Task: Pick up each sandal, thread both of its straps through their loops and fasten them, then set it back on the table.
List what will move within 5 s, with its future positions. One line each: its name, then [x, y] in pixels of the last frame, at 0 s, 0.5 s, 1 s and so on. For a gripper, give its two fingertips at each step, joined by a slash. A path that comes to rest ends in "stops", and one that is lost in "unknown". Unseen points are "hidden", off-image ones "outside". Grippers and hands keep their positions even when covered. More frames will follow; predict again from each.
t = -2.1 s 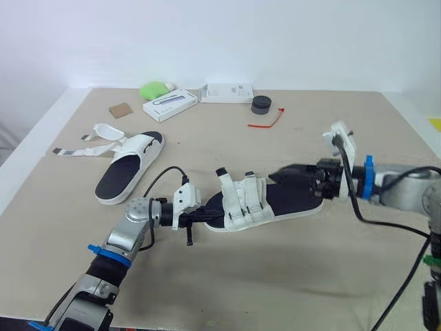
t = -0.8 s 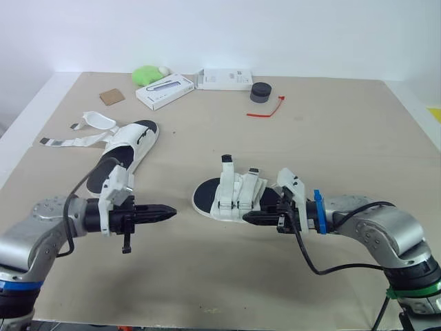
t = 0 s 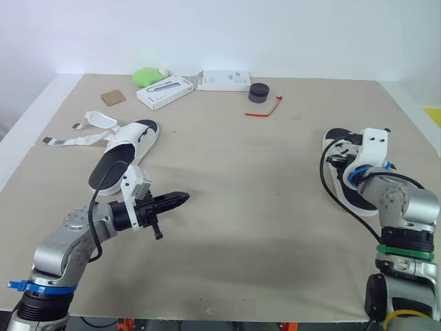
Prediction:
white sandal with black insole: [123, 154] [126, 152] [128, 152] [128, 151] [129, 151] [133, 145] [136, 141] [138, 140] stops
left gripper: [189, 194]/[189, 197] [189, 193]/[189, 196] [136, 180]/[140, 182] [132, 170]/[140, 171] [129, 159]/[140, 161] [136, 150]/[152, 155] [144, 144]/[164, 151] [148, 140]/[168, 146] [150, 136]/[168, 141] [152, 133]/[169, 136] [155, 131]/[163, 134]
right gripper: [330, 157]/[327, 159] [342, 165]/[335, 168] [258, 174]/[251, 188] [249, 173]/[241, 186] [240, 172]/[231, 184] [239, 169]/[229, 180] [236, 167]/[227, 178] [234, 167]/[224, 178] [233, 167]/[223, 178] stops

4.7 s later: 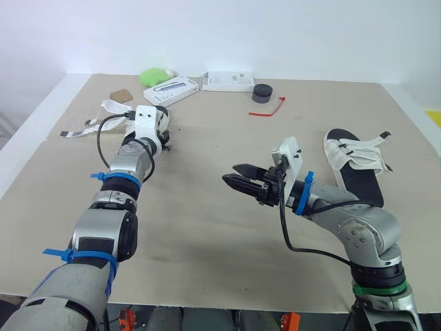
white sandal with black insole: [356, 168] [353, 168] [353, 168] [353, 168] [355, 168] [353, 168] [348, 168] [340, 168] [332, 168] [328, 168] [327, 168]
white sandal with black insole: [140, 139] [144, 142] [165, 159] [192, 194] [207, 198] [217, 199] [214, 198] [209, 200] [204, 202] [201, 204] [201, 204]
left gripper: [153, 131]/[169, 134] [159, 135]/[164, 138] [178, 163]/[181, 166] [199, 207]/[199, 209] [213, 213]/[213, 215] [222, 214]/[222, 216] [219, 211]/[219, 214] [209, 208]/[210, 214] [199, 205]/[202, 214] [202, 180]/[202, 185] [207, 160]/[204, 164]
right gripper: [232, 167]/[222, 177] [232, 160]/[221, 171] [239, 146]/[228, 162] [252, 184]/[246, 198] [256, 201]/[256, 205] [251, 200]/[251, 205] [241, 198]/[241, 204] [236, 201]/[236, 206] [231, 203]/[232, 208] [228, 204]/[229, 210] [227, 205]/[228, 210]

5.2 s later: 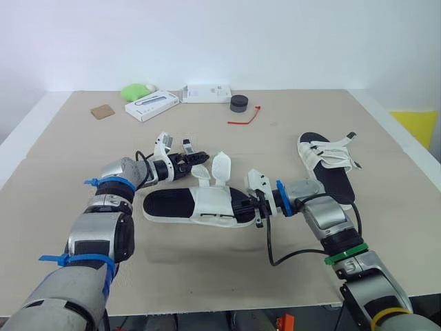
left gripper: [209, 155]/[205, 160] [196, 152]/[195, 155] [204, 171]/[203, 174] [212, 189]/[212, 192] [207, 215]/[207, 218] [195, 225]/[194, 247] [195, 233]/[193, 260] [201, 250]/[202, 264] [208, 262]/[210, 266] [202, 213]/[202, 216] [204, 191]/[204, 193]

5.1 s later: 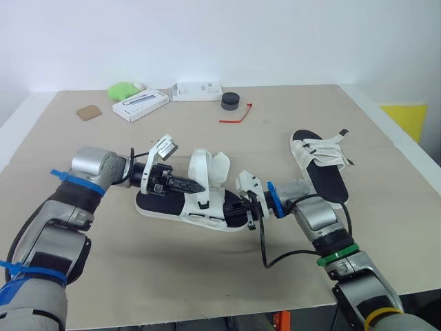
left gripper: [205, 188]/[205, 190] [201, 195]/[200, 198] [197, 203]/[196, 205] [194, 219]/[193, 222] [189, 227]/[188, 233] [178, 222]/[178, 238] [169, 234]/[169, 260] [185, 229]/[190, 256] [197, 242]/[199, 249] [187, 265]/[186, 269] [200, 225]/[199, 230]

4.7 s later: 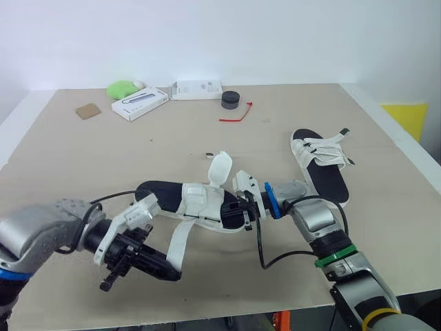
white sandal with black insole: [192, 205] [192, 203] [192, 203] [192, 203] [193, 201] [196, 198] [197, 196] [196, 194] [196, 193] [194, 193] [190, 197]
left gripper: [181, 274]/[180, 279] [214, 192]/[212, 197] [220, 175]/[216, 186] [216, 146]/[213, 165] [216, 144]/[210, 161] [231, 148]/[219, 162] [246, 143]/[232, 155] [257, 140]/[243, 149] [247, 133]/[244, 137] [234, 140]/[232, 143] [217, 172]/[216, 175]

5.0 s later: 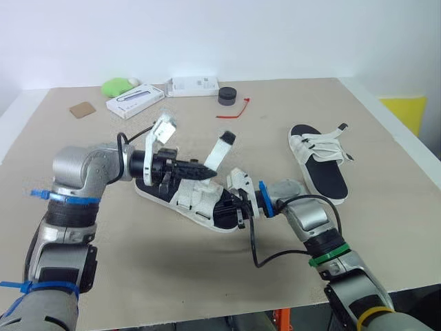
white sandal with black insole: [319, 162] [321, 163] [324, 164] [326, 165] [329, 167] stops
left gripper: [217, 172]/[216, 175] [199, 200]/[194, 215] [181, 228]/[172, 255] [163, 256]/[150, 295] [191, 242]/[201, 263] [200, 249]/[196, 260] [210, 224]/[201, 231] [221, 190]/[212, 197] [224, 209]/[214, 215] [223, 214]/[213, 221] [224, 214]/[215, 221]

